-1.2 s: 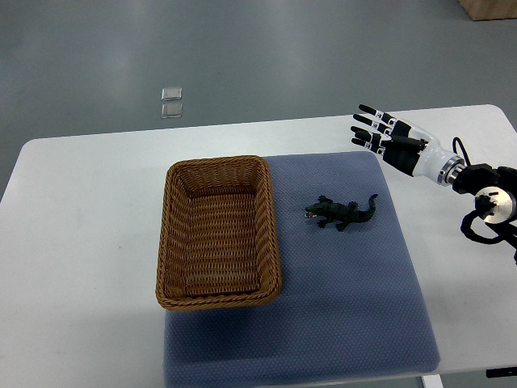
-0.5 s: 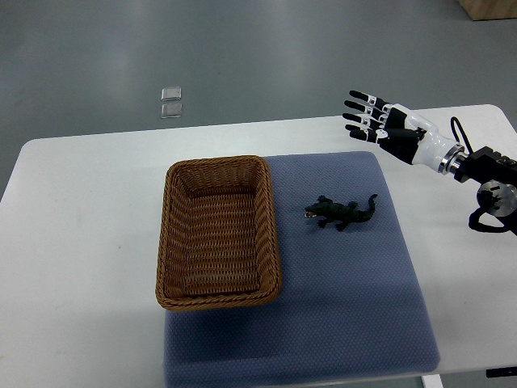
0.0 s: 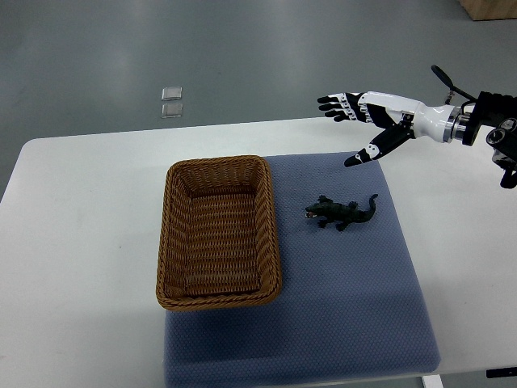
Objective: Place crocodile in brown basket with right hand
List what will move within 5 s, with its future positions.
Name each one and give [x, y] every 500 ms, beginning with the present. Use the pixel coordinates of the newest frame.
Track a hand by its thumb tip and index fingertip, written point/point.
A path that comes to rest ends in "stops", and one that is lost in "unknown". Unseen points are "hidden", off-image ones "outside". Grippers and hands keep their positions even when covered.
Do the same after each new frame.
dark green toy crocodile: [340, 213] [340, 213] [340, 213] [340, 213] [340, 213] [340, 213] [340, 213] [339, 211] [336, 194] [300, 168] [223, 184]
white and black robot hand: [346, 164]/[318, 100] [351, 188]/[314, 134] [357, 211]/[309, 167] [359, 227]/[305, 189] [355, 230]/[301, 193] [353, 230]/[299, 194] [349, 232]/[308, 201] [347, 227]/[311, 200] [343, 210]/[307, 184] [308, 184]/[272, 157] [236, 197]/[193, 170]

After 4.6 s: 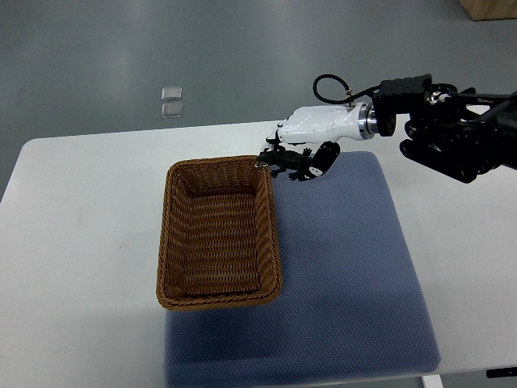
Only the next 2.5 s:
dark green toy crocodile: [291, 162] [206, 189] [209, 215] [211, 231] stops
white and black robot hand: [299, 178]/[263, 151] [221, 202]/[176, 175] [230, 217]/[171, 195] [245, 209]/[186, 184] [269, 167]/[230, 125] [294, 126]/[274, 66]

